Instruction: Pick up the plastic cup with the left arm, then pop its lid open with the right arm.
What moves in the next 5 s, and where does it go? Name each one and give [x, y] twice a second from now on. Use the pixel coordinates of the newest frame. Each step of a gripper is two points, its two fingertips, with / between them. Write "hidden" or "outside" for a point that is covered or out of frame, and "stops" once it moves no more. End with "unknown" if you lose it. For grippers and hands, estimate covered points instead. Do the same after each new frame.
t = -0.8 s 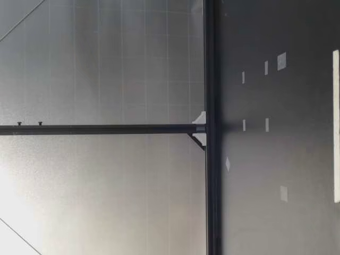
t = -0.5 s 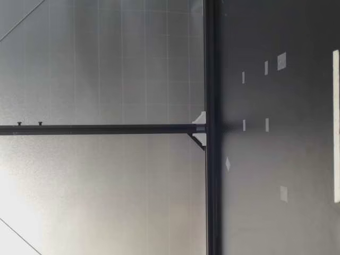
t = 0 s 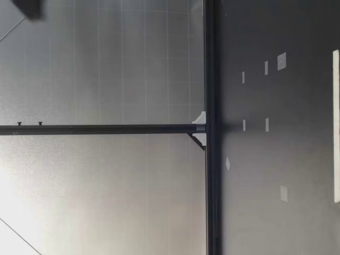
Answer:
left gripper: outside outside [336, 145]/[325, 139] outside outside outside outside outside outside [297, 87]/[292, 89] [200, 102]/[220, 108]

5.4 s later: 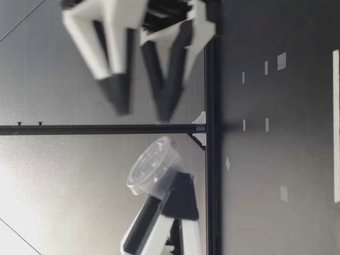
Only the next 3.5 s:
clear plastic cup: [159, 171] [157, 172] [158, 176] [78, 211] [78, 223] [78, 235] stops
left gripper: [123, 114]/[163, 122] [124, 134]/[171, 141] [0, 74]/[35, 108] [39, 82]/[51, 99] [52, 86]/[62, 102] [64, 89]/[73, 105] [69, 90]/[78, 105] [71, 90]/[80, 106]
right gripper: [184, 174]/[171, 169] [183, 174]/[170, 170] [184, 177]/[171, 174] [88, 203]/[104, 205] [87, 215]/[102, 211] [86, 227]/[99, 216] stops

